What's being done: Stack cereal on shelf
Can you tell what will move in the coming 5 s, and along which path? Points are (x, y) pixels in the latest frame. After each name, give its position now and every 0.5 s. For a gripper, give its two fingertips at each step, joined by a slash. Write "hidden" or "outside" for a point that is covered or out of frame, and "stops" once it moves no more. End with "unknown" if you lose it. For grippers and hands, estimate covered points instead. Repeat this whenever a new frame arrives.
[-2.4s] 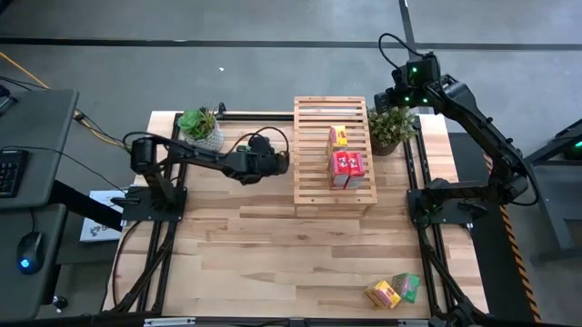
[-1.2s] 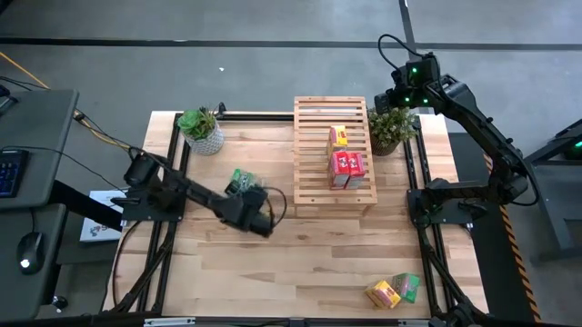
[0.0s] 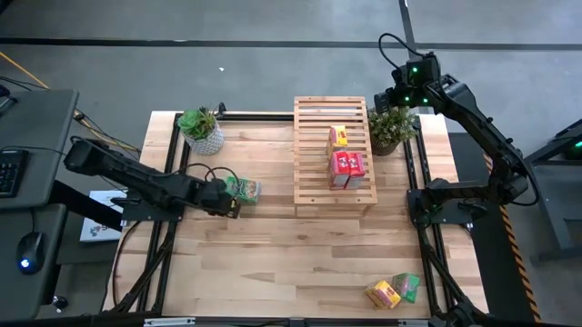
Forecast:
green cereal box: (242, 189) (244, 179) (244, 179) (244, 179) (231, 182) stops
robot's left gripper: (229, 210)/(229, 210) (227, 156)/(227, 156) (250, 151)/(250, 151) (268, 172)/(268, 172) (247, 191)/(247, 191) (240, 194)/(240, 194) (240, 194)/(240, 194) (238, 197)/(238, 197) (236, 197)/(236, 197) (245, 207)/(245, 207) (240, 197)/(240, 197)

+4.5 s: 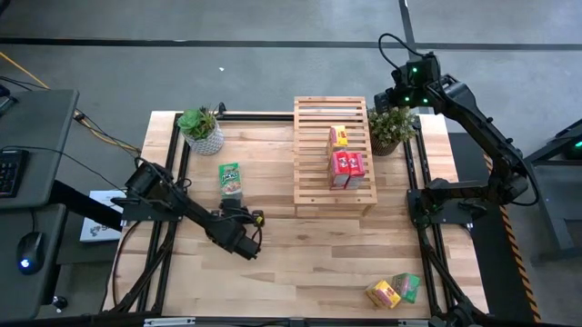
green cereal box: (231, 182) (231, 182) (231, 182) (231, 182) (231, 182) (231, 182) (231, 182) (235, 183) (244, 184) (247, 180) (241, 168)
robot's left gripper: (245, 207)/(245, 207) (240, 197)/(240, 197) (238, 195)/(238, 195) (241, 209)/(241, 209) (237, 182)/(237, 182) (234, 191)/(234, 191) (233, 190)/(233, 190) (239, 196)/(239, 196) (247, 199)/(247, 199) (247, 189)/(247, 189) (224, 163)/(224, 163)

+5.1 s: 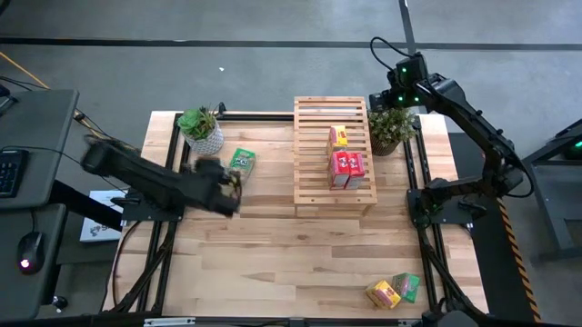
green cereal box: (240, 165) (240, 165) (240, 165) (241, 165) (246, 163) (252, 138) (272, 105) (304, 94) (326, 87) stops
robot's left gripper: (219, 159)/(219, 159) (238, 158)/(238, 158) (229, 156)/(237, 159) (228, 162)/(239, 165) (237, 162)/(238, 162) (242, 143)/(242, 143) (260, 105)/(260, 105) (293, 98)/(293, 98) (316, 89)/(316, 89) stops
robot's right gripper: (377, 100)/(377, 100) (374, 100)/(374, 100) (375, 101)/(375, 101) (375, 101)/(375, 101) (375, 101)/(375, 101) (375, 101)/(375, 101) (375, 102)/(375, 102) (366, 100)/(366, 100) (355, 82)/(356, 81) (344, 82)/(353, 73) (329, 87)/(338, 77)

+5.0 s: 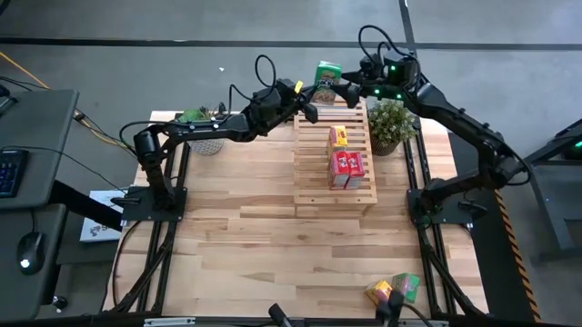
green cereal box: (326, 84) (331, 84) (333, 85) (344, 82) (360, 101) (357, 103) (354, 108) (357, 114) stops
robot's left gripper: (317, 88)/(317, 88) (319, 87)/(319, 87) (320, 88)/(320, 88) (304, 80)/(309, 83) (283, 81)/(290, 86) (273, 89)/(279, 93) stops
robot's right gripper: (329, 87)/(338, 77) (330, 86)/(339, 76) (332, 84)/(337, 78) (342, 81)/(346, 77) (361, 113)/(367, 108) (351, 93)/(357, 93) (354, 102)/(361, 102) (360, 108)/(367, 109) stops

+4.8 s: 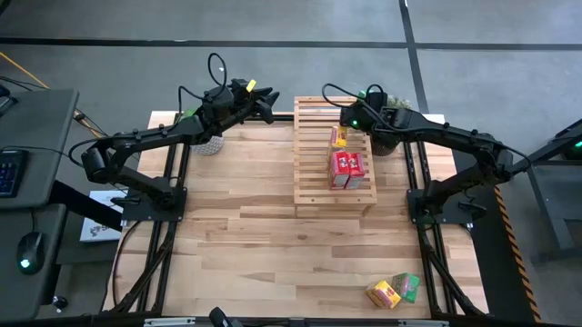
robot's right gripper: (359, 108)/(367, 109) (359, 109)/(367, 109) (356, 110)/(367, 110) (354, 110)/(369, 110) (356, 106)/(371, 107) (352, 95)/(366, 96) (373, 87)/(387, 87) (382, 113)/(382, 113) (370, 112)/(370, 112) (368, 119)/(368, 119) (369, 123)/(369, 123)

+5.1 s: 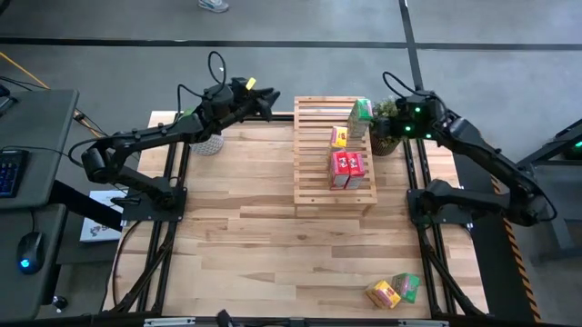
robot's left gripper: (274, 90)/(280, 93) (312, 130)/(312, 130) (325, 153)/(325, 153) (328, 156)/(328, 156) (329, 160)/(329, 160) (328, 154)/(328, 154) (330, 153)/(330, 153) (302, 124)/(302, 124) (272, 106)/(272, 106) (274, 113)/(274, 113) (270, 118)/(270, 118)
robot's right gripper: (373, 123)/(373, 123) (376, 121)/(376, 121) (372, 126)/(372, 126) (372, 124)/(372, 124) (372, 123)/(372, 123) (372, 123)/(372, 123) (372, 122)/(372, 122) (372, 128)/(372, 128) (397, 179)/(410, 173) (396, 191)/(413, 192) (384, 251)/(407, 249)

